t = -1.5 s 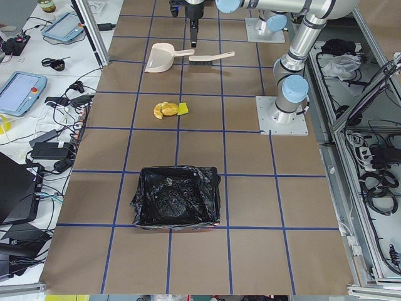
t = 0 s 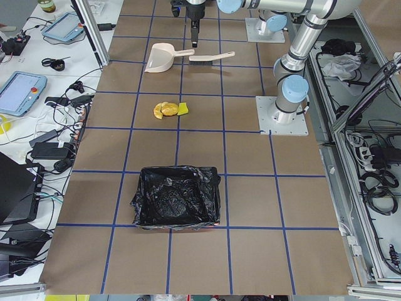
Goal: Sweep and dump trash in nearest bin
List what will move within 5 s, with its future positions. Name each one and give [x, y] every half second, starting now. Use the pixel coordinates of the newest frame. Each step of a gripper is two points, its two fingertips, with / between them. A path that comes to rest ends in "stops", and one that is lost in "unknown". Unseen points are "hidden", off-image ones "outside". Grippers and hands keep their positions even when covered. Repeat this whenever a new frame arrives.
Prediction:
robot's left gripper: [194, 47]/[195, 35] [195, 47]/[196, 35] [185, 53]/[186, 40] [170, 57]/[170, 44] [165, 54]/[167, 41] [168, 52]/[171, 41] [175, 52]/[179, 41] [182, 56]/[186, 46] [184, 57]/[188, 47] [185, 57]/[188, 49] [186, 55]/[188, 51]
robot's right gripper: outside outside outside [213, 5]/outside [220, 15]/[216, 6] [226, 32]/[223, 22] [232, 49]/[230, 39] [232, 55]/[231, 46] [233, 58]/[232, 49] [234, 59]/[232, 52] [233, 59]/[232, 53]

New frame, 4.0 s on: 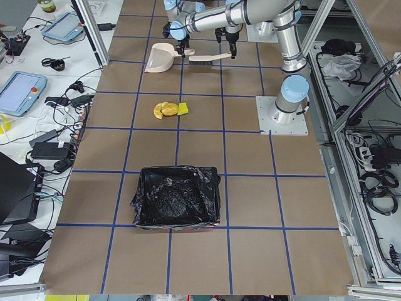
beige dustpan: [165, 57] [164, 55] [162, 54] [161, 52] [147, 59] [140, 70] [141, 96] [143, 119] [152, 124] [161, 130] [164, 131]
beige hand brush: [209, 59] [209, 59] [209, 59] [209, 60] [208, 57] [206, 52] [207, 51] [206, 52] [203, 62] [199, 73] [197, 81]
robot's left gripper: [184, 57]/[188, 47] [185, 57]/[188, 49] [186, 55]/[188, 51] [180, 50]/[182, 46] [159, 50]/[162, 46] [150, 55]/[154, 51] [144, 81]/[150, 78] [147, 116]/[155, 113] [155, 134]/[163, 133] [156, 139]/[164, 139] [157, 144]/[164, 144]
robot's right gripper: [233, 58]/[232, 49] [234, 59]/[232, 52] [233, 59]/[232, 53] [233, 57]/[232, 54] [232, 56]/[232, 53] [230, 53]/[231, 50] [229, 54]/[231, 52] [226, 62]/[229, 60] [223, 74]/[226, 72] [221, 86]/[224, 83] [216, 96]/[219, 94]

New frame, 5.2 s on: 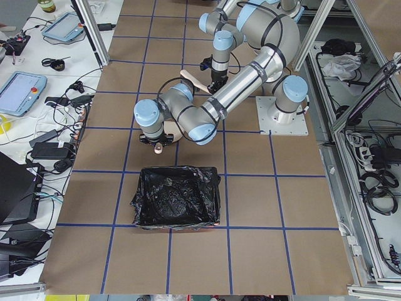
beige hand brush: [195, 83] [194, 90] [192, 97] [191, 102] [190, 108] hidden hidden hidden [180, 102] [165, 92] hidden
robot's left gripper: [157, 146]/[164, 145] [156, 149]/[163, 149] [156, 149]/[162, 149] [155, 149]/[162, 148] [160, 152]/[167, 151] stops
robot's right gripper: [215, 98]/[218, 95] [213, 107]/[216, 104] [212, 113]/[215, 111] [211, 117]/[214, 114] [209, 120]/[212, 117] [207, 122]/[210, 119] [207, 121]/[208, 118] [208, 113]/[207, 109] [207, 100]/[205, 97] [193, 91]/[193, 87] [184, 98]/[184, 94]

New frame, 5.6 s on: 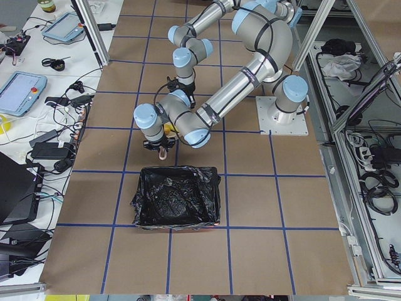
beige hand brush: hidden hidden hidden hidden [162, 99] hidden hidden hidden hidden hidden [177, 98]
robot's right gripper: [191, 107]/[190, 103] [206, 115]/[204, 111] [207, 114]/[205, 111] [206, 110]/[204, 107] [198, 104]/[197, 100] [186, 99]/[186, 95] [187, 102]/[187, 98] [194, 108]/[194, 104] [204, 117]/[204, 114] [209, 117]/[208, 114] [202, 100]/[201, 97]

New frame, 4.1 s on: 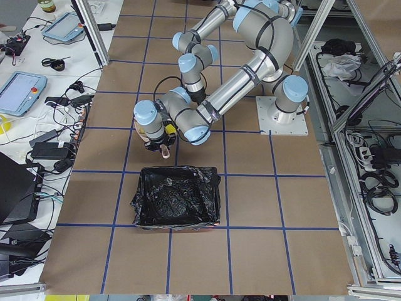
beige dustpan: [156, 132] [155, 131] [153, 128] [150, 124] [146, 135] [163, 156] [183, 179] [194, 195] [197, 201] [182, 186] [167, 171]
beige hand brush: hidden hidden [176, 94] [175, 76] [199, 60] [207, 59] [213, 60] stops
curved croissant: [143, 125] [141, 125] [138, 123] [135, 116] [131, 125] [144, 151] [160, 180] [170, 196] [176, 207] stops
golden oval bread roll: hidden hidden hidden hidden [152, 135] [168, 157] [187, 181] [193, 191] [195, 195] [192, 191] [188, 186]
yellow and green sponge: [170, 129] [169, 128] [167, 126] [164, 121] hidden hidden [194, 166] [205, 180] [209, 192] [199, 199] [189, 205]
robot's left gripper: [162, 151]/[169, 148] [162, 151]/[169, 148] [160, 148]/[167, 146] [157, 142]/[163, 140] [162, 150]/[169, 147] [185, 172]/[191, 167] [218, 200]/[223, 193] [236, 213]/[240, 205] [228, 215]/[233, 207] [221, 217]/[226, 210] [202, 197]/[208, 191]
robot's right gripper: [207, 119]/[206, 116] [208, 114]/[207, 111] [200, 95]/[199, 91] [206, 72]/[206, 68] [222, 60]/[222, 56] [237, 57]/[236, 53] stops

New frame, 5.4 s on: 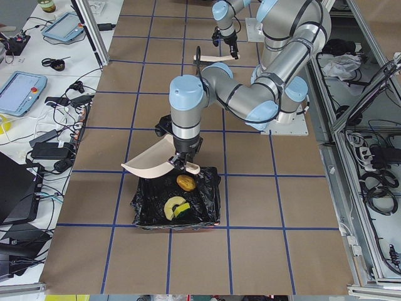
beige dustpan: [156, 160] [146, 126] [137, 93] [137, 73] [145, 66] [154, 59] [159, 56] [161, 57] [163, 57] stops
robot's left gripper: [182, 167]/[187, 161] [160, 118]/[164, 113] [156, 87]/[158, 82] [159, 67]/[161, 63] [170, 55]/[171, 51] [176, 51]/[177, 47] [179, 53]/[181, 50] [182, 55]/[183, 51] [183, 56]/[184, 52] [185, 55]/[185, 48] [182, 50]/[183, 38]
robot's right gripper: [237, 58]/[237, 51] [231, 52]/[232, 41] [214, 27]/[215, 17] [199, 4]/outside outside outside stops

